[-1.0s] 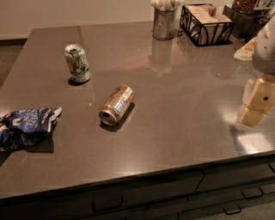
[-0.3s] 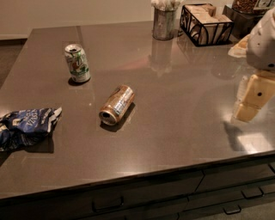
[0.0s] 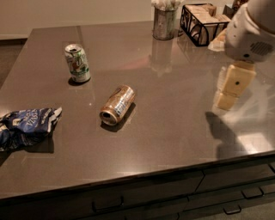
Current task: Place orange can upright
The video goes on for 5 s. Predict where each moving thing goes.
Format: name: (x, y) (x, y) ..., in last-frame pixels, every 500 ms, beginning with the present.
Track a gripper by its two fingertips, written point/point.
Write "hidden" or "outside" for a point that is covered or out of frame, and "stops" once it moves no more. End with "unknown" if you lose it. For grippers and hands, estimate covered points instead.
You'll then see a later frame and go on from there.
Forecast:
orange can: (117, 105) (117, 105) (117, 105) (117, 105) (117, 105) (117, 105) (117, 105) (117, 104) (119, 102) (125, 92) (127, 89)
robot gripper: (218, 113)/(210, 47) (191, 103)/(173, 45) (168, 104)/(139, 48) (159, 111)/(124, 61) (151, 117)/(109, 75) (143, 123)/(97, 86) (136, 126)/(95, 95) (123, 121)/(103, 101) (119, 116)/(106, 98) (122, 104)/(113, 85) (121, 98)/(116, 81)

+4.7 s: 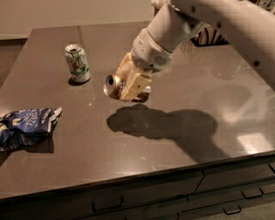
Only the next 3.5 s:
orange can: (127, 89) (126, 89) (125, 90) (125, 90) (129, 92) (131, 93) stops
robot gripper: (123, 100)/(116, 81) (120, 97)/(117, 81) (116, 95)/(118, 80) (115, 93)/(119, 79) (120, 94)/(125, 80) (123, 94)/(127, 82) (123, 99)/(129, 79) (122, 105)/(130, 75)

